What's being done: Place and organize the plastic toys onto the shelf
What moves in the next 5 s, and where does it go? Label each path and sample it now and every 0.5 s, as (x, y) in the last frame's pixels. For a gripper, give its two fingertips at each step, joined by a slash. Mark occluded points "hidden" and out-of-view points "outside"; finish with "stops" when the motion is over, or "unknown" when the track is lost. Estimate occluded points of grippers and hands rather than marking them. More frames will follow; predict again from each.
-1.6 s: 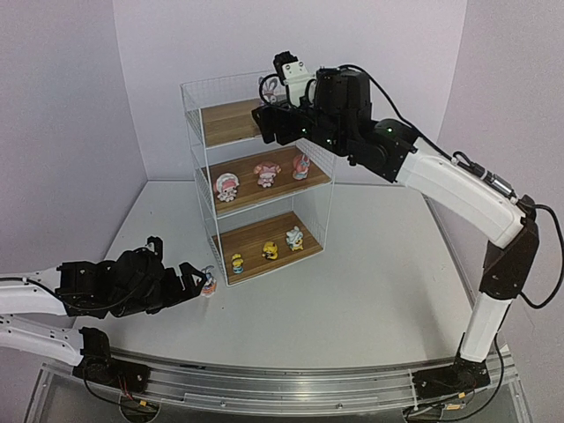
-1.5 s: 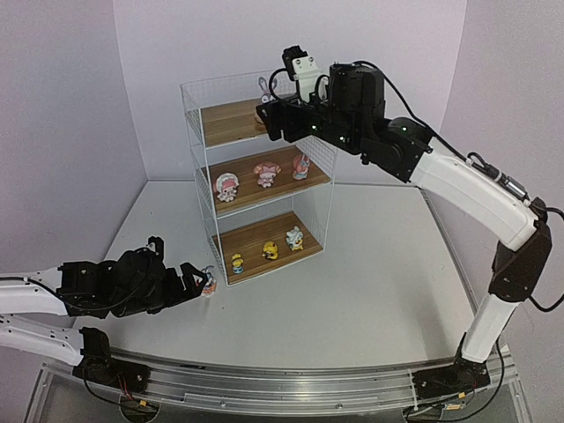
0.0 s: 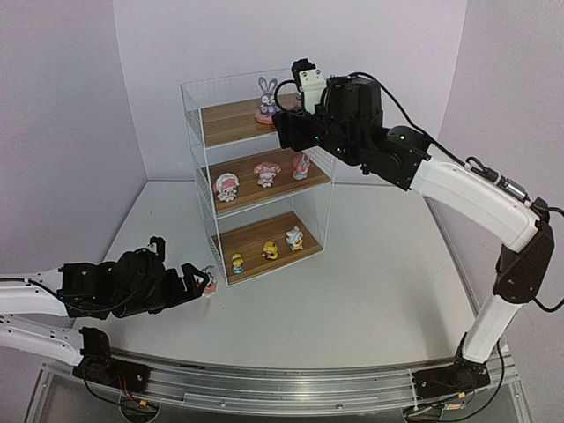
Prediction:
purple bunny figurine in ice cream cup: (207, 282) (207, 282) (207, 282) (207, 282) (207, 282) (207, 282) (209, 283) (208, 289) (224, 301) (237, 303) (239, 304)
robot's left gripper: (176, 292)/(207, 279) (176, 291)/(206, 278) (175, 293)/(205, 280) (174, 297)/(207, 289) (191, 264)/(214, 271) (199, 267)/(212, 272) (204, 267)/(206, 268) (198, 271)/(199, 272) (214, 281)/(216, 281) (226, 283)/(228, 283) (227, 283)/(229, 283)
robot's right gripper: (275, 119)/(309, 110) (276, 120)/(310, 110) (278, 121)/(312, 111) (319, 151)/(350, 139) (322, 242)/(345, 229) (323, 241)/(346, 230) (332, 235)/(354, 225) (327, 244)/(347, 233) (245, 287)/(268, 271) (231, 298)/(250, 285) (226, 299)/(243, 289)

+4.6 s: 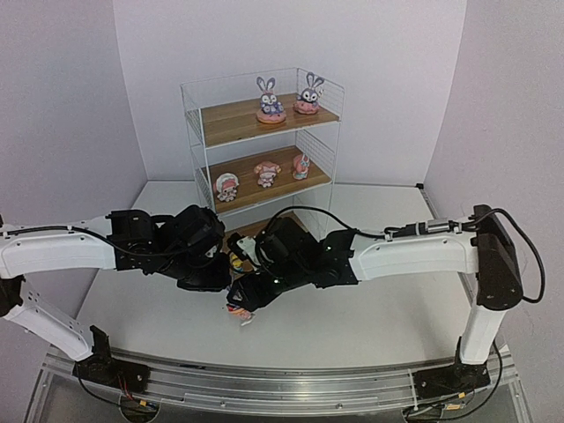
purple bunny figurine in ice cream cup: (238, 303) (239, 304) (240, 304) (240, 303) (254, 287) (268, 204) (246, 130) (237, 109) (240, 105) (235, 107) (231, 106)
robot's left gripper: (227, 282)/(229, 282) (227, 283)/(229, 283) (228, 282)/(230, 282) (230, 281)/(232, 281) (215, 275)/(243, 273) (182, 264)/(216, 253) (174, 285)/(210, 275) (179, 292)/(214, 283) (183, 291)/(218, 283) (185, 294)/(219, 287) (186, 294)/(220, 287)
robot's right gripper: (230, 299)/(249, 286) (226, 299)/(242, 289) (226, 301)/(241, 291) (228, 298)/(238, 291) (238, 293)/(248, 286) (260, 214)/(273, 207) (237, 99)/(253, 95) (228, 94)/(243, 89) (230, 96)/(245, 92) (227, 95)/(242, 92) (222, 95)/(238, 92)

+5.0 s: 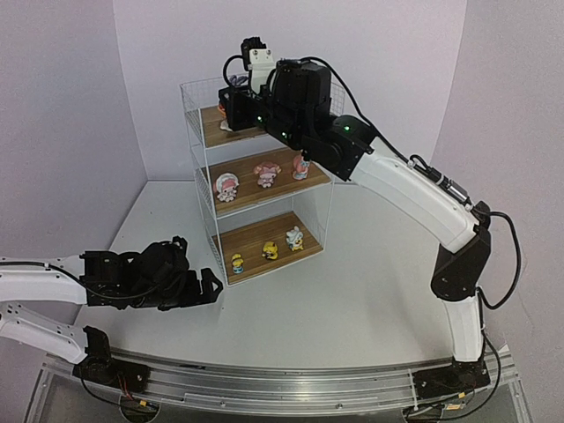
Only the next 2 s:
robot's right gripper: (222, 95)/(238, 92) (216, 99)/(238, 96) (210, 100)/(240, 96) (212, 99)/(251, 93) (262, 120)/(305, 113)

